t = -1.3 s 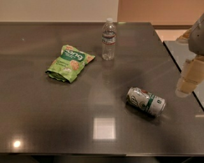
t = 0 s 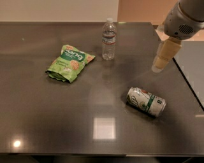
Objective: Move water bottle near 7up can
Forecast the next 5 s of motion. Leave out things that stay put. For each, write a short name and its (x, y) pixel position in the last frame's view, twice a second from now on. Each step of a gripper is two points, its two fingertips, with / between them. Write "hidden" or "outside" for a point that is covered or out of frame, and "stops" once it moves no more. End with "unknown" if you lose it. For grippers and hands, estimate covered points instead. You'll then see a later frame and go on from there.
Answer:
robot gripper: (156, 69)/(158, 29) (145, 62)/(151, 27) (136, 55)/(144, 25) (128, 50)/(137, 24) (120, 47)/(131, 22) (113, 45)/(125, 22) (108, 43)/(121, 23) (105, 43)/(117, 26) (104, 41)/(110, 31) (104, 40)/(108, 33) (106, 39)/(109, 34)

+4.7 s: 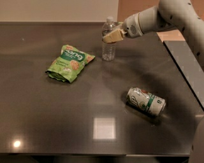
clear plastic water bottle: (109, 39) (118, 40) (139, 40) (150, 45) (157, 52) (158, 58) (160, 63) (159, 66) (158, 68) (160, 71) (165, 76)
robot gripper: (104, 39)/(108, 34) (113, 40)/(116, 34) (134, 41)/(137, 35) (145, 46)/(148, 39) (153, 52)/(155, 45) (154, 59)/(157, 51) (155, 64)/(158, 56) (155, 68)/(157, 60) (154, 70)/(156, 62) (155, 74)/(160, 60) (158, 83)/(169, 52)

